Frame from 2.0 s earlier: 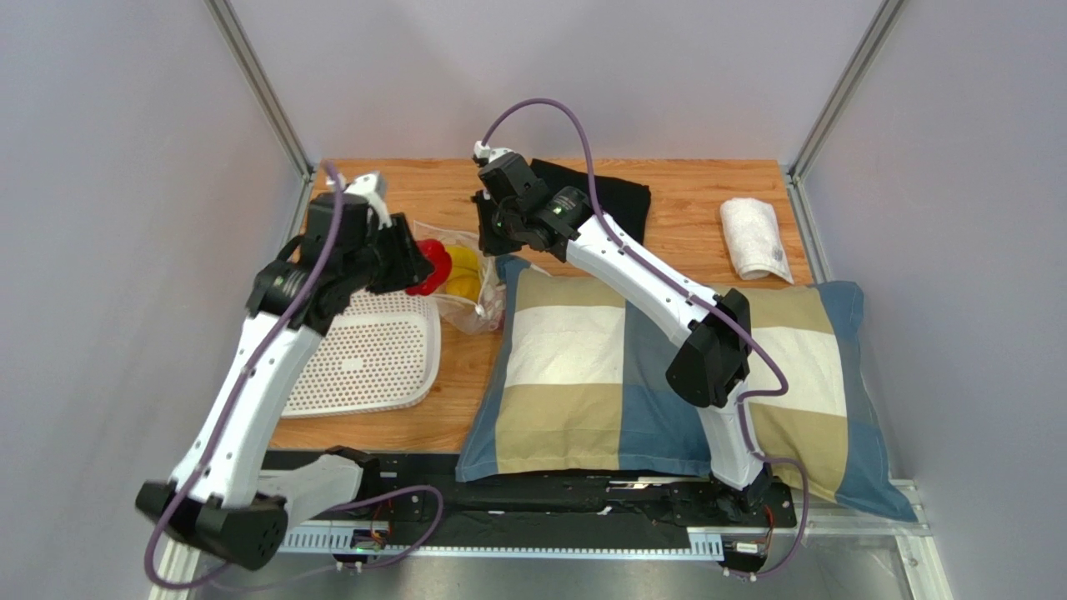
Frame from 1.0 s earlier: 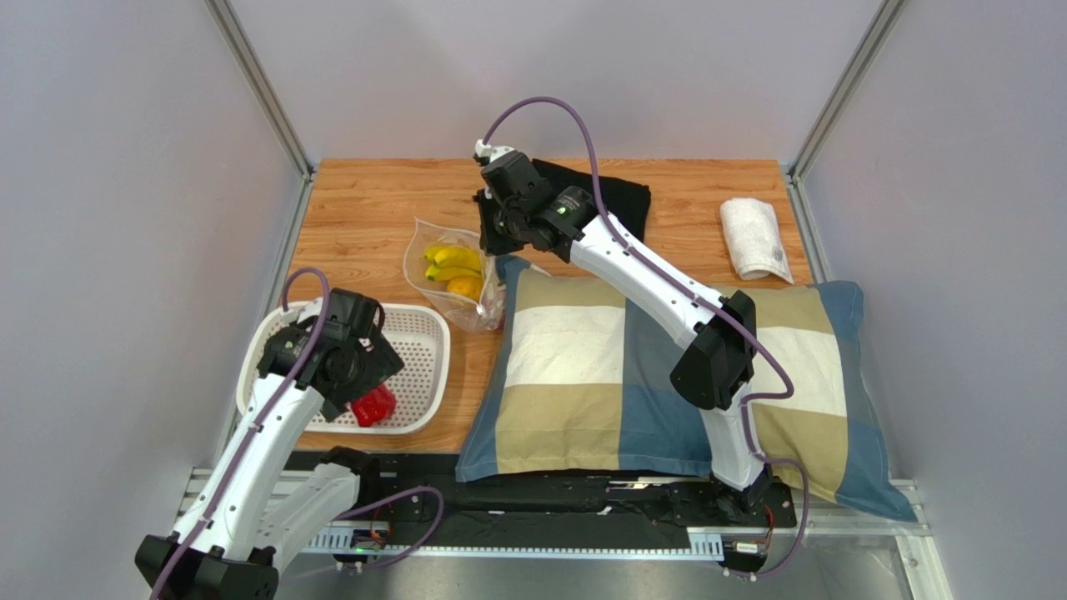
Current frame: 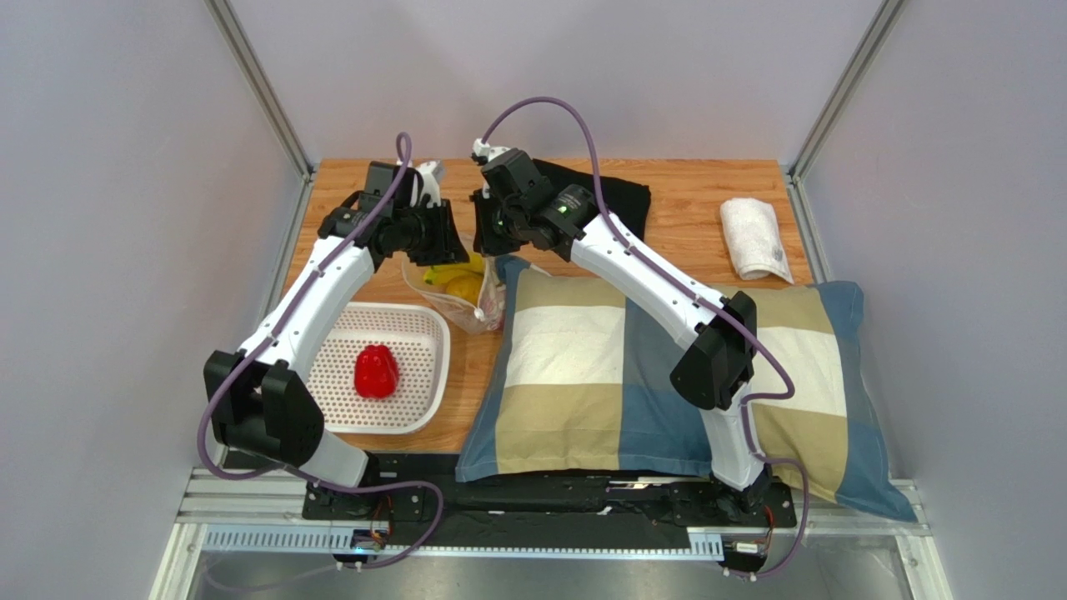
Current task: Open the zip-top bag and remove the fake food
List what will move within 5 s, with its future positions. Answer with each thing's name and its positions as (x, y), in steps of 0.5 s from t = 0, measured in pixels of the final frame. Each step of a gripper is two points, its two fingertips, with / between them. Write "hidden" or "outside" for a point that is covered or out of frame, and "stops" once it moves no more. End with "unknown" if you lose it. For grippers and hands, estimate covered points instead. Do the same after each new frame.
orange oval fruit: (462, 287) (460, 288) (459, 295) (455, 289) (437, 264) (418, 251) (398, 366) (405, 393) (394, 408) stops
robot's left gripper: (461, 259)/(468, 258) (450, 286)/(474, 279) (444, 301)/(477, 288) (452, 292)/(475, 282) (430, 267)/(455, 260) (404, 263)/(431, 252) (399, 411)/(421, 390) (387, 401)/(424, 369) (413, 263)/(435, 254) (435, 236)/(449, 236) (424, 254)/(445, 255)
robot's right gripper: (477, 248)/(477, 248) (480, 240)/(480, 240) (474, 244)/(474, 244) (483, 254)/(483, 254) (481, 241)/(481, 241) (479, 234)/(479, 234) (481, 236)/(481, 236) (483, 241)/(483, 241) (483, 240)/(483, 240) (478, 229)/(478, 229) (475, 226)/(475, 226)

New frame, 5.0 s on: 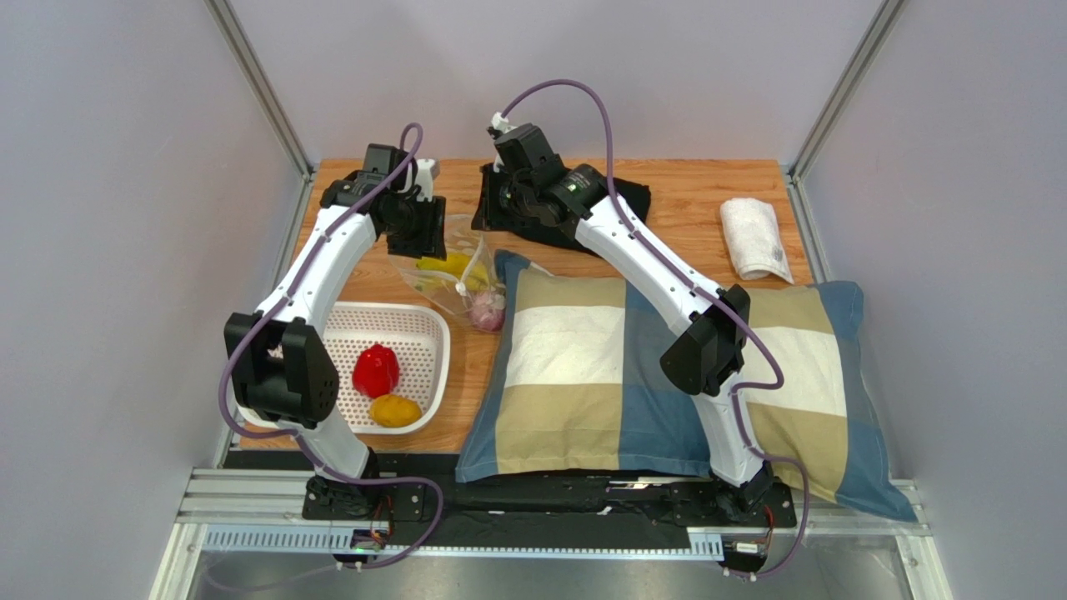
clear dotted zip-top bag: (452, 273) (453, 275) (456, 264) (463, 240) (464, 238) (442, 216) (430, 230) (440, 247) (451, 250) (448, 254) (447, 257)
red bell pepper: (377, 370) (377, 370) (377, 370) (377, 370) (377, 370) (377, 370) (377, 370) (377, 370) (377, 370) (378, 369) (413, 353)
yellow banana bunch: (450, 270) (453, 271) (452, 268) (448, 249) (444, 255) (414, 258) (397, 272) (386, 280) (366, 307) (346, 364) (339, 381)
purple onion: (485, 310) (484, 311) (484, 298) (490, 263) (496, 254) (489, 228) (479, 236) (481, 252) (489, 253) (487, 258) (486, 261)
robot's left gripper: (422, 255)/(445, 256) (421, 262)/(447, 264) (426, 275)/(446, 277) (436, 267)/(438, 267) (435, 254)/(440, 252) (402, 270)/(409, 267) (373, 296)/(381, 294) (360, 302)/(368, 301) (337, 310)/(345, 306) (344, 373)/(349, 366) (342, 384)/(368, 354)
robot's right gripper: (475, 226)/(475, 226) (476, 229)/(476, 229) (481, 241)/(481, 241) (482, 241)/(482, 241) (467, 250)/(467, 250) (479, 233)/(479, 233) (461, 242)/(461, 242) stops

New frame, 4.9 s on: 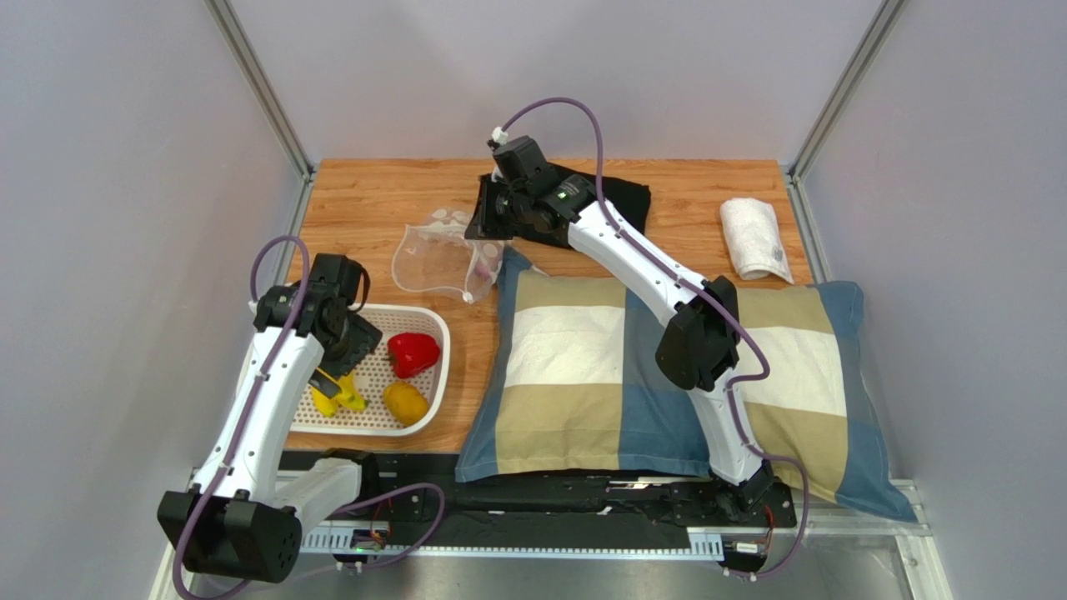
clear dotted zip-top bag: (447, 257) (447, 262) (453, 262) (459, 266) (449, 271) (461, 277) stops
purple onion: (487, 260) (479, 272) (475, 277) (477, 281) (466, 297) (472, 303) (473, 299) (473, 294) (472, 292) (466, 289) (465, 287)
robot's left gripper: (339, 387)/(366, 353) (420, 292)/(427, 287) (439, 265)/(441, 263) (439, 258)/(445, 253) (434, 264)/(453, 250) (467, 290)/(487, 282) (458, 301)/(482, 296) (465, 304)/(487, 298) (454, 301)/(478, 296) (448, 287)/(478, 278) (452, 283)/(480, 275)
robot's right gripper: (468, 236)/(468, 236) (454, 238)/(454, 238) (444, 237)/(444, 237) (441, 238)/(441, 238) (418, 216)/(418, 216) (465, 239)/(465, 239) (473, 248)/(473, 248) (475, 250)/(475, 250) (477, 252)/(477, 252) (474, 243)/(474, 243) (475, 243)/(475, 243)

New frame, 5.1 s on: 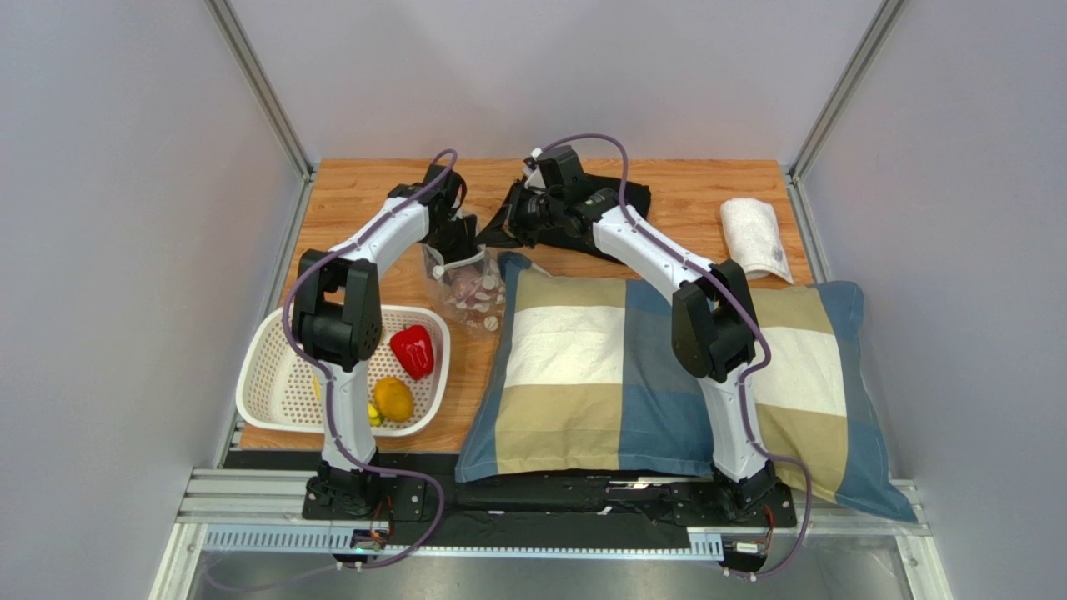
clear dotted zip-top bag: (462, 280) (462, 279) (451, 275) (453, 277) (455, 278) (455, 278) (425, 266) (429, 264) (450, 267) (447, 269) (451, 245)
purple onion: (465, 287) (461, 288) (443, 285) (450, 287) (450, 285) (449, 283) (439, 250) (450, 245) (460, 251) (444, 245) (382, 306)
robot's left gripper: (453, 282)/(481, 275) (449, 279)/(475, 273) (448, 262)/(452, 261) (432, 286)/(459, 282) (435, 294)/(473, 288) (435, 289)/(464, 285) (424, 256)/(454, 245) (442, 250)/(470, 233) (457, 253)/(486, 242) (439, 222)/(470, 223) (364, 274)/(396, 252)
robot's right gripper: (475, 243)/(475, 243) (477, 246)/(477, 246) (479, 244)/(479, 244) (479, 246)/(479, 246) (480, 246)/(480, 246) (483, 250)/(483, 250) (463, 243)/(463, 243) (472, 250)/(472, 250) (472, 215)/(472, 215) (478, 231)/(478, 231) (478, 215)/(478, 215)

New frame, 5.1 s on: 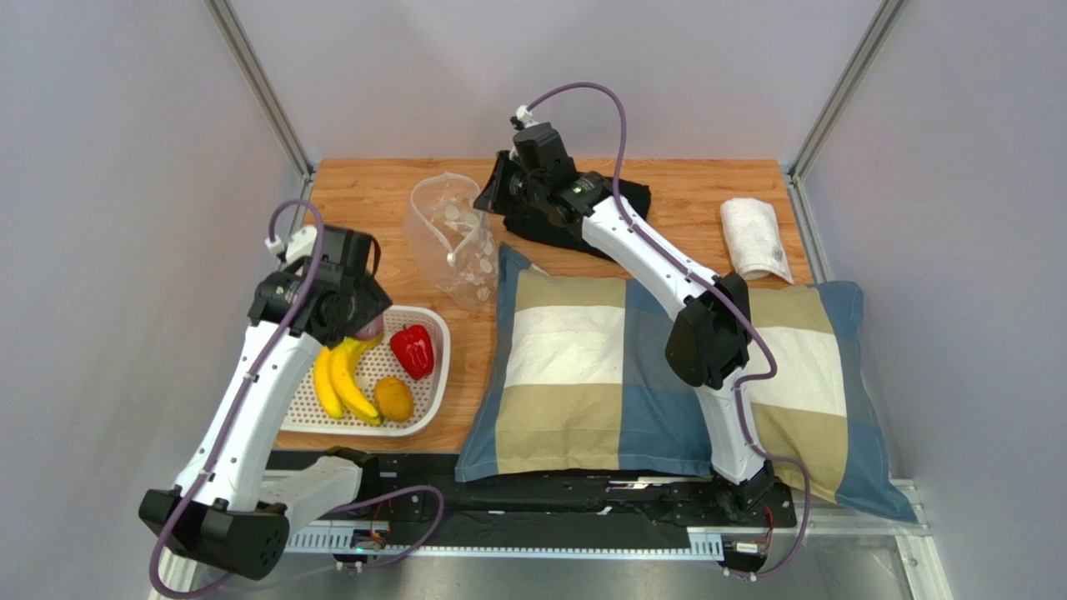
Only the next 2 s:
clear dotted zip-top bag: (452, 238) (435, 209) (405, 200) (382, 206) (378, 208)
purple onion: (365, 323) (369, 358) (375, 362) stops
robot's left gripper: (346, 328)/(377, 304) (357, 371)/(385, 351) (340, 343)/(384, 316) (430, 275)/(474, 259) (424, 257)/(463, 257)
robot's right gripper: (475, 206)/(475, 206) (443, 161)/(443, 161) (414, 143)/(435, 161) (482, 174)/(528, 186) (660, 274)/(717, 283)

